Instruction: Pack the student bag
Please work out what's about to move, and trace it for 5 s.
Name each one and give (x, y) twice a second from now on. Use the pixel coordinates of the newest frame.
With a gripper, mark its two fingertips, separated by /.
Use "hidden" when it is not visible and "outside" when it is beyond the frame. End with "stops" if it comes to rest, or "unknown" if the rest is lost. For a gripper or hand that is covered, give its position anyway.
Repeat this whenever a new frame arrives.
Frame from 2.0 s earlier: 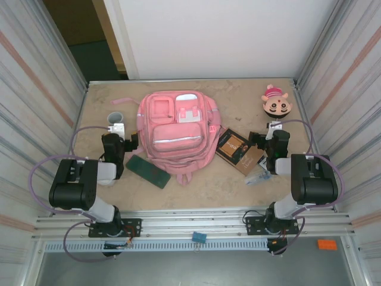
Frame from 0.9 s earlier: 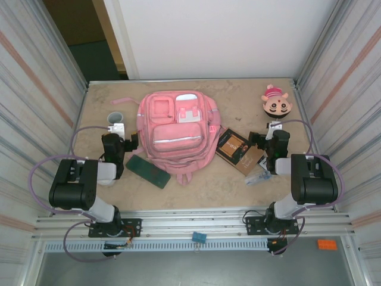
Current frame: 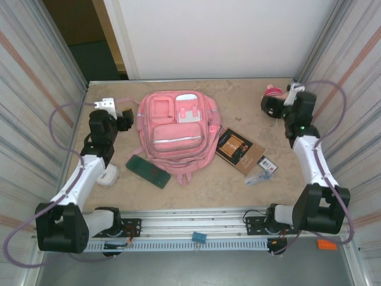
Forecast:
pink backpack: (178, 132) (178, 132) (178, 132) (170, 140) stops
dark green pencil case: (148, 172) (148, 172) (148, 172) (141, 185) (139, 188) stops
robot's left gripper: (112, 111)/(129, 110) (159, 132)/(169, 133) (168, 147)/(175, 147) (160, 158)/(167, 158) (162, 142)/(173, 150) (176, 151)/(179, 169) (178, 150)/(180, 167) (177, 151)/(177, 151) (167, 139)/(167, 140) (166, 138)/(166, 138) (164, 134)/(164, 134)
robot's right gripper: (267, 98)/(288, 102) (254, 116)/(266, 125) (204, 148)/(214, 154) (194, 160)/(201, 164) (206, 138)/(215, 143) (211, 142)/(221, 145) (210, 141)/(220, 143) (216, 138)/(227, 137) (220, 140)/(226, 135) (213, 135)/(217, 131) (213, 138)/(213, 137)

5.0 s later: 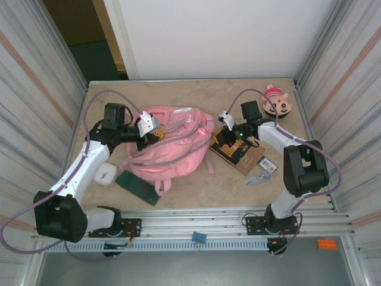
pink backpack: (170, 143) (169, 137) (170, 139) (172, 142) (172, 142) (170, 144) (169, 145) (169, 146) (171, 143) (173, 140) (175, 137)
robot's left gripper: (164, 134)/(164, 134) (166, 130)/(166, 131) (166, 133)/(167, 134) (168, 141)/(168, 142) (168, 139)/(168, 140) (167, 138)/(167, 138) (168, 138)/(168, 138) (168, 139)/(168, 139) (168, 132)/(168, 132) (177, 131)/(177, 132) (177, 129)/(177, 129)
robot's right gripper: (213, 138)/(213, 137) (207, 144)/(207, 144) (213, 139)/(213, 139) (214, 132)/(215, 132) (215, 124)/(219, 123) (217, 147)/(222, 142) (209, 150)/(214, 145) (207, 147)/(207, 146) (207, 148)/(207, 147) (186, 161)/(186, 161) (202, 143)/(210, 149)

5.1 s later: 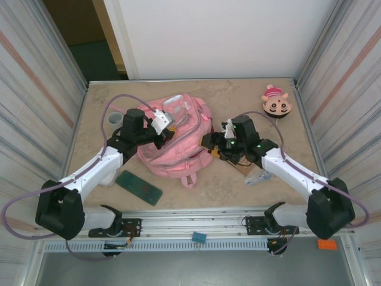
robot's left gripper: (177, 129)/(177, 130) (176, 127)/(178, 129) (158, 141)/(165, 145) (169, 160)/(178, 162) (174, 161)/(179, 161) (177, 161)/(177, 161) (167, 161)/(167, 161) (167, 165)/(169, 164) (170, 167)/(174, 167) (170, 166)/(171, 166) (170, 162)/(170, 162)
robot's right gripper: (199, 144)/(208, 151) (187, 138)/(188, 139) (182, 137)/(182, 137) (178, 137)/(179, 138) (178, 137)/(179, 138) (178, 139)/(179, 140) (181, 139)/(182, 139) (179, 141)/(180, 142) (177, 138)/(178, 138) (178, 138)/(179, 139) (181, 138)/(182, 138)

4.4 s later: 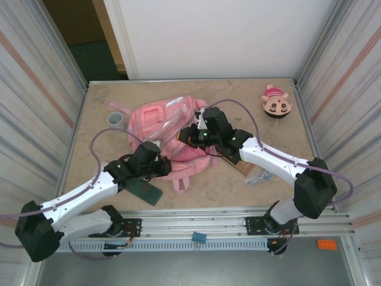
pink backpack: (171, 138) (172, 139) (173, 139) (177, 141) (184, 141) (190, 142) (196, 144) (202, 147) (200, 148) (186, 142) (177, 131)
robot's left gripper: (170, 166)/(171, 166) (169, 162)/(169, 162) (171, 166)/(171, 166) (160, 165)/(160, 165) (154, 158)/(154, 158) (163, 151)/(163, 151) (169, 159)/(169, 159) (162, 147)/(162, 147) (152, 138)/(162, 136) (138, 141)/(150, 136) (140, 140)/(151, 135)
robot's right gripper: (177, 137)/(178, 138) (181, 138)/(182, 139) (185, 141)/(185, 141) (190, 137)/(191, 137) (197, 124)/(198, 124) (202, 125)/(207, 133) (198, 138)/(200, 139) (207, 116)/(208, 117) (205, 117)/(206, 118) (182, 116)/(183, 117) (176, 141)/(183, 146)

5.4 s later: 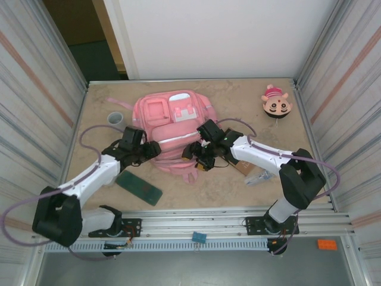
robot's left gripper: (150, 153)/(159, 149) (150, 154)/(159, 149) (149, 152)/(159, 148) (155, 153)/(165, 150) (177, 154)/(188, 153) (184, 154)/(194, 153) (186, 153)/(196, 152) (186, 153)/(196, 152) (188, 153)/(198, 152) (189, 153)/(199, 152) (193, 155)/(202, 154)
robot's right gripper: (184, 159)/(195, 166) (206, 132)/(217, 139) (195, 146)/(206, 150) (201, 135)/(212, 140) (237, 146)/(247, 151) (235, 159)/(244, 165) (242, 141)/(252, 145) (244, 155)/(254, 159) (245, 153)/(255, 158) (243, 151)/(252, 155) (244, 160)/(254, 165)

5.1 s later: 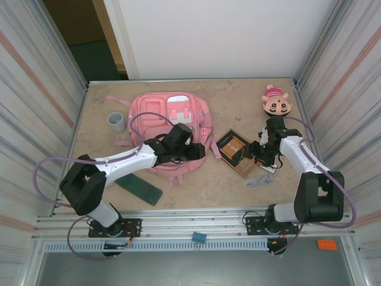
brown and black book: (239, 153) (239, 153) (239, 153) (239, 153) (236, 155) (235, 153) (234, 152) (235, 152) (236, 151) (233, 148) (226, 143)
robot's left gripper: (196, 154)/(205, 153) (208, 159)/(217, 158) (227, 151)/(236, 150) (222, 153)/(230, 153) (213, 157)/(222, 158) (221, 144)/(229, 144) (216, 151)/(225, 150) (220, 158)/(229, 157) (221, 157)/(229, 156) (228, 150)/(235, 149) (224, 144)/(227, 145)
robot's right gripper: (245, 158)/(255, 162) (241, 155)/(251, 159) (240, 137)/(251, 141) (242, 136)/(253, 140) (239, 148)/(250, 152) (240, 151)/(250, 157) (244, 144)/(253, 150) (246, 152)/(251, 154) (247, 153)/(250, 155) (243, 154)/(246, 156) (245, 139)/(250, 143)

